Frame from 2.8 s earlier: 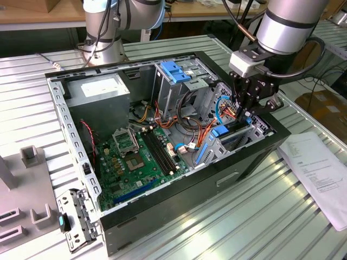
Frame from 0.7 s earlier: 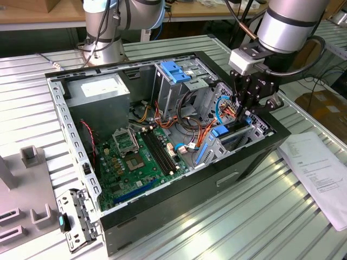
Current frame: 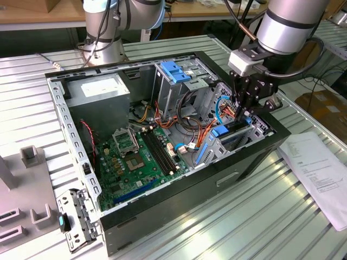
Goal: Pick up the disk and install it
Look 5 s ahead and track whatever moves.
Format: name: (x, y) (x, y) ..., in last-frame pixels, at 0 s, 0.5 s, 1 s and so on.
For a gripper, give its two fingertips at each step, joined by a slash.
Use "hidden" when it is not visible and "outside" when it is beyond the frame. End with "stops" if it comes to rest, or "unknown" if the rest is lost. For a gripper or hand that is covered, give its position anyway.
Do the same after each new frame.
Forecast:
gripper: (240, 115)/(242, 117) (239, 115)/(241, 117) (238, 116)/(240, 118) (240, 111)/(244, 115) (242, 112)/(242, 113) (242, 112)/(242, 113) (243, 109)/(244, 109) (247, 103)/(247, 103) (242, 97)/(242, 97) (235, 92)/(235, 92) (234, 92)/(235, 93)

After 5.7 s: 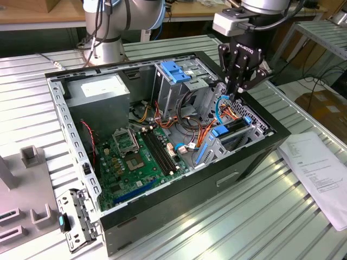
gripper: (230, 93)/(236, 98) (231, 96)/(234, 99) (232, 98)/(232, 98) (231, 98)/(233, 100) (231, 101)/(231, 102) (229, 102)/(236, 106) (232, 105)/(234, 106) (232, 110)/(234, 111) (233, 113)/(235, 115) (234, 116)/(236, 118) (234, 117)/(236, 118)

